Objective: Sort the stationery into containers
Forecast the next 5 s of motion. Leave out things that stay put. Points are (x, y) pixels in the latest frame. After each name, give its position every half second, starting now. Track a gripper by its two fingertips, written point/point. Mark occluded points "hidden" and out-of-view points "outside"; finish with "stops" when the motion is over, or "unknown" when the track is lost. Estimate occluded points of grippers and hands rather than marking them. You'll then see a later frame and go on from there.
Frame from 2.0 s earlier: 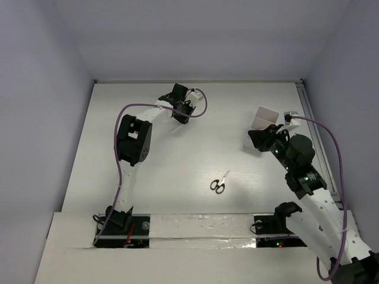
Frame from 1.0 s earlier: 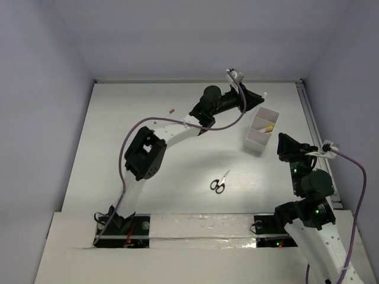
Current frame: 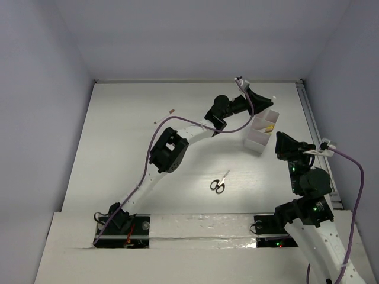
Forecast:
white marker with pale cap: (268, 109) (268, 115) (267, 120) (266, 126) (265, 130) stops
white marker with orange cap: (164, 117) (164, 117) hidden hidden hidden hidden (164, 117) (164, 117) (168, 118) (234, 105) (258, 106)
left gripper: (272, 101)/(273, 104) (271, 106)/(272, 110) (256, 96)/(257, 99) (241, 86)/(242, 89) (216, 77)/(216, 81) (193, 93)/(196, 97) (171, 109)/(177, 113) (166, 113)/(170, 117) (169, 114)/(172, 116) (239, 98)/(240, 102) (261, 98)/(262, 102)
right gripper: (276, 133)/(278, 131) (275, 133)/(278, 132) (273, 133)/(275, 132) (270, 133)/(273, 131) (268, 133)/(270, 131) (267, 133)/(269, 132) (266, 133)/(268, 132) (265, 133)/(268, 132) (265, 133)/(268, 132) (270, 133)/(272, 131) (274, 132)/(277, 131)

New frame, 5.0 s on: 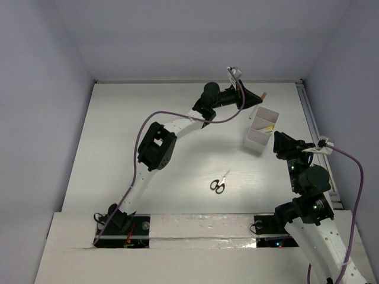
white marker with orange cap: (258, 106) (264, 111) (270, 115) (269, 115) (266, 126) hidden hidden (264, 131) stops
left gripper: (261, 98)/(262, 102) (268, 104)/(268, 107) (273, 108)/(274, 112) (272, 108)/(272, 112) (264, 109)/(269, 117) (242, 99)/(254, 111) (204, 102)/(220, 112) (160, 120)/(181, 126) (151, 132)/(169, 137) (154, 135)/(171, 140) (156, 136)/(172, 141)
right gripper: (274, 132)/(277, 131) (274, 132)/(276, 131) (274, 132)/(276, 131) (272, 132)/(274, 131) (269, 132)/(272, 130) (256, 133)/(258, 131) (232, 149)/(236, 147) (209, 180)/(217, 181) (207, 186)/(213, 187) (208, 192)/(215, 189) (210, 191)/(216, 188)

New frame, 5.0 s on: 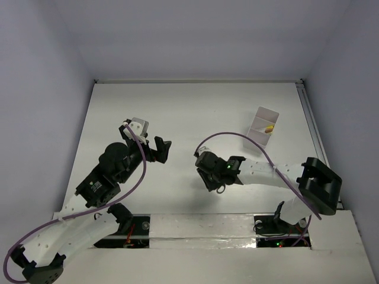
black-handled scissors: (220, 183) (220, 183) (220, 178) (236, 130) (259, 134) (253, 137) (254, 136) (255, 137) (256, 138) (257, 138) (259, 140)
right gripper: (210, 191)/(216, 188) (210, 192)/(215, 189) (211, 187)/(215, 185) (230, 131)/(231, 126) (254, 128)/(255, 125) (248, 131)/(250, 127) (249, 130)/(251, 126) (251, 131)/(253, 127) (253, 132)/(255, 128) (258, 124)/(261, 120) (265, 112)/(269, 111)

